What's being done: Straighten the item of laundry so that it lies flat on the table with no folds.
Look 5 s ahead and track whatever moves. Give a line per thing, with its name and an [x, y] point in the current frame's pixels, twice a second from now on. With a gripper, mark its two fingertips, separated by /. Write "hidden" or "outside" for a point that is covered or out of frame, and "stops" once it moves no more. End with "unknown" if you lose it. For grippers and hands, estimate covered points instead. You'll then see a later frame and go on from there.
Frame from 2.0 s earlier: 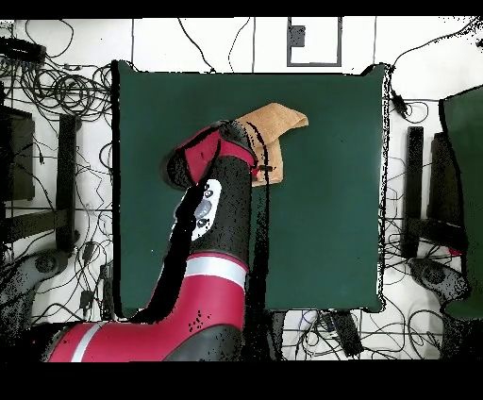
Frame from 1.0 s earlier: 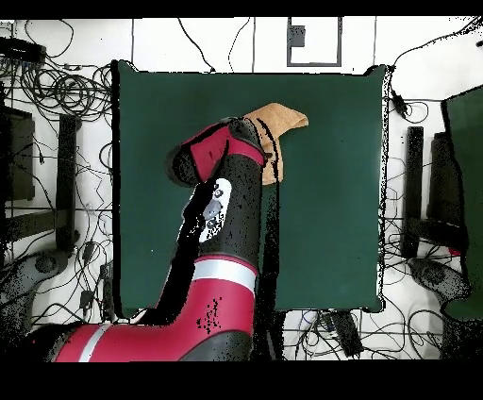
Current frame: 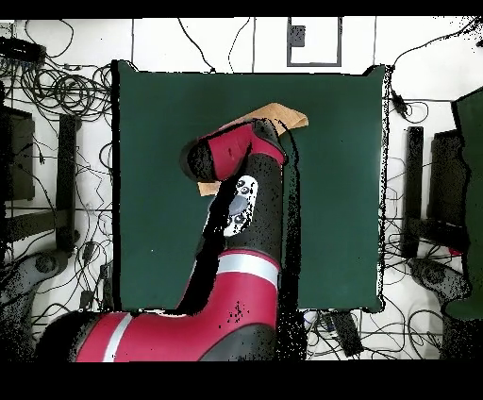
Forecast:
gripper: [268, 166]/[281, 161] [265, 172]/[277, 167] [261, 173]/[274, 169] [261, 173]/[274, 169] [261, 172]/[270, 170] [260, 171]/[260, 171] [255, 172]/[255, 172] [250, 174]/[261, 171] [249, 172]/[262, 168] [246, 174]/[259, 170] [252, 177]/[264, 172]

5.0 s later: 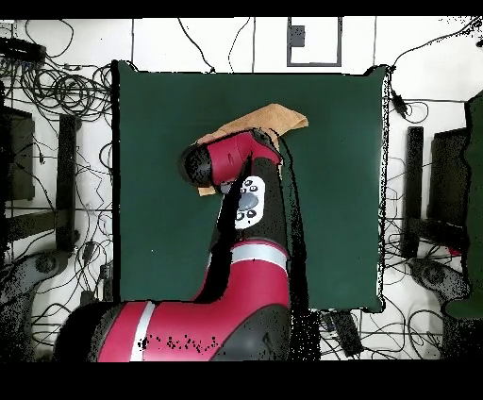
tan towel: [246, 150] [246, 150] [246, 150] [246, 150] [246, 150] [246, 150] [246, 150] [246, 150] [250, 152] [261, 155] [282, 162]
gripper: [250, 176]/[263, 171] [255, 178]/[267, 172] [261, 182]/[273, 176] [263, 183]/[276, 177] [264, 183]/[274, 178] [269, 181]/[269, 181] [269, 181]/[269, 181] [273, 180]/[273, 180] [298, 174]/[298, 174] [320, 174]/[320, 174] [338, 174]/[338, 174]

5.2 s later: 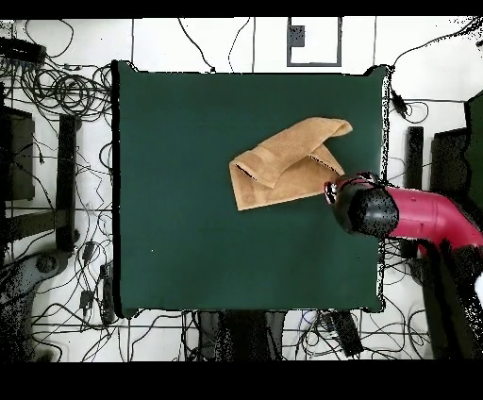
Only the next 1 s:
tan towel: [290, 165] [306, 174] [308, 161]
gripper: [343, 178]/[343, 178] [355, 193]/[355, 193] [347, 176]/[347, 176]

